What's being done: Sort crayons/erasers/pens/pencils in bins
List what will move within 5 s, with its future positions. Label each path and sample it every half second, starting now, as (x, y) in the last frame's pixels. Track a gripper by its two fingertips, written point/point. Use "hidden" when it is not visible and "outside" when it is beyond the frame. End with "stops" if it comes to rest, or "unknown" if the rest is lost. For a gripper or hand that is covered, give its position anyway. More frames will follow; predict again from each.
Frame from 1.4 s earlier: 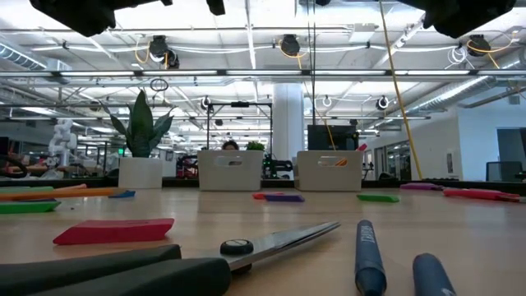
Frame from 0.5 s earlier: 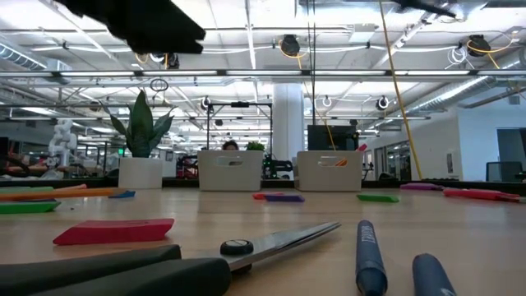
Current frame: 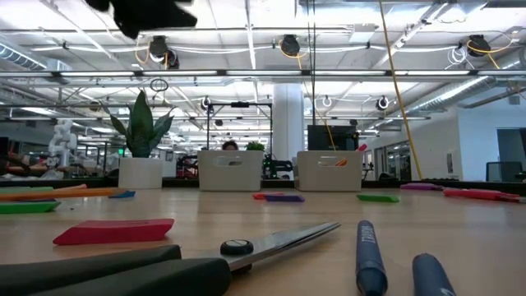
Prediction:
blue crayon: (369, 256) (369, 256) (369, 256) (369, 256) (368, 256) (358, 252) hidden hidden hidden hidden hidden
robot's left gripper: (198, 22)/outside outside outside outside outside outside outside (157, 62)/(149, 45) (148, 55)/(128, 32) (163, 65)/(151, 46) (53, 59)/outside
robot's right gripper: outside outside outside (395, 193)/(346, 188) (373, 235)/(339, 225) (380, 256)/(364, 251) (456, 56)/(443, 58) outside outside outside (447, 112)/(325, 117)

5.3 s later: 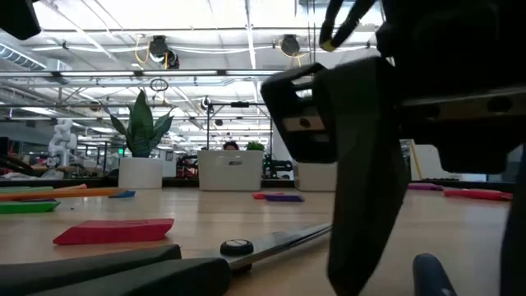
blue crayon: (435, 281) (450, 280) hidden hidden hidden hidden hidden hidden hidden hidden hidden
red-handled scissors: (488, 196) (488, 196) (488, 196) (488, 196) (488, 196) (488, 196) (488, 196) (467, 173) (414, 117) (362, 61) (353, 12)
robot's left gripper: (40, 35)/outside (108, 23)/outside outside (171, 14)/outside (162, 15)/outside (176, 18)/outside (173, 20)/outside (173, 19)/outside (205, 41)/(210, 13) (220, 80)/(224, 64) (281, 2)/outside
robot's right gripper: outside/(339, 268) outside outside outside outside (470, 116)/(474, 119) (435, 169)/(442, 169) (449, 199)/(457, 200) (445, 195)/(446, 195) (339, 60)/(339, 62) outside

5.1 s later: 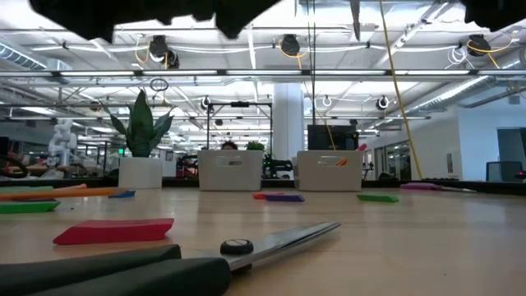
red-handled scissors: (353, 2) (314, 2) (286, 30) (261, 64) (237, 98) (233, 132) (233, 156) (231, 163) hidden hidden hidden
robot's left gripper: outside outside outside (280, 12)/(280, 10) (236, 110)/(237, 109) (231, 156)/(233, 156) (230, 159)/(233, 158) (229, 161)/(245, 156) (170, 110)/(186, 103) (55, 78)/(72, 73) (17, 179)/(36, 183)
robot's right gripper: outside outside outside outside (333, 49)/(335, 55) stops

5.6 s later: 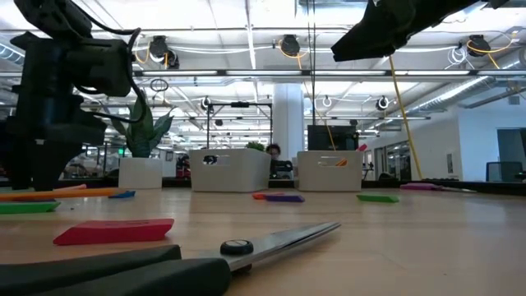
green-handled scissors: (20, 190) (24, 190) (61, 176) (118, 153) (176, 130) (207, 137) (219, 141) (220, 144) hidden hidden hidden
robot's left gripper: (19, 199)/(40, 204) (32, 201)/(33, 202) (58, 150)/(59, 150) (187, 93)/(188, 92) (218, 112)/(220, 112) (235, 135)/(236, 134) (252, 123)/(253, 122) (251, 138)/(254, 137) (242, 109)/(253, 99) (219, 21)/(221, 3) (215, 61)/(213, 44)
robot's right gripper: (332, 52)/(335, 58) (332, 52)/(335, 58) (332, 52)/(335, 58) (332, 52)/(335, 58) (332, 52)/(335, 58) (332, 52)/(335, 58) (331, 50)/(335, 57) (323, 28)/(328, 40) (324, 28)/(328, 37) (356, 88)/(369, 87) (389, 146)/(402, 145)

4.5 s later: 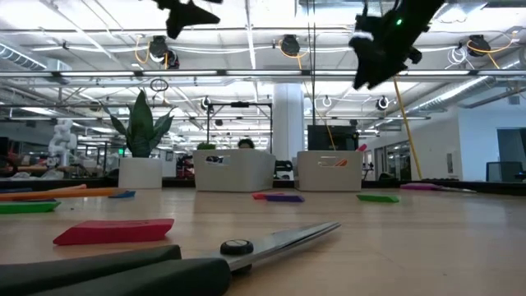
purple-handled scissors: (434, 187) (434, 187) (434, 187) (434, 187) (434, 187) (434, 187) (434, 187) (434, 187) (429, 188) (425, 189) (420, 189)
robot's left gripper: (219, 21)/(221, 3) (215, 61)/(213, 44) (209, 78)/(206, 61) (208, 77)/(206, 61) (209, 89)/(212, 76) (209, 93)/(213, 83) (212, 104)/(216, 96) (219, 111)/(222, 102) (221, 106)/(224, 96) (220, 109)/(223, 98) (222, 105)/(226, 94)
robot's right gripper: (356, 88)/(369, 87) (389, 146)/(402, 145) (398, 167)/(408, 166) (398, 157)/(407, 155) (406, 166)/(414, 164) (407, 157)/(417, 152) (452, 172)/(468, 166) (448, 190)/(466, 187) (450, 192)/(465, 191) (428, 187)/(441, 189) (422, 175)/(434, 175)

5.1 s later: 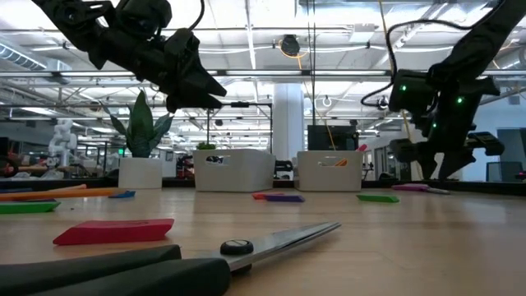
purple-handled scissors: (420, 189) (425, 189) (421, 189) (420, 189) (418, 177) (386, 126) (328, 55) (298, 26) (298, 15) (290, 30) (248, 73)
robot's left gripper: (222, 105)/(226, 94) (221, 106)/(225, 94) (222, 106)/(225, 93) (222, 105)/(226, 93) (217, 79)/(216, 61) (229, 76)/(232, 61) (259, 58)/(264, 41) (272, 32)/(276, 14) outside (277, 1)/outside (246, 65)/(248, 64)
robot's right gripper: (426, 178)/(438, 177) (411, 187)/(430, 186) (412, 183)/(430, 184) (424, 192)/(433, 192) (421, 183)/(428, 183) (392, 129)/(396, 130) (326, 58)/(329, 58) (298, 29)/(301, 27) (296, 17)/(300, 15) (297, 21)/(306, 18) (306, 50)/(323, 45)

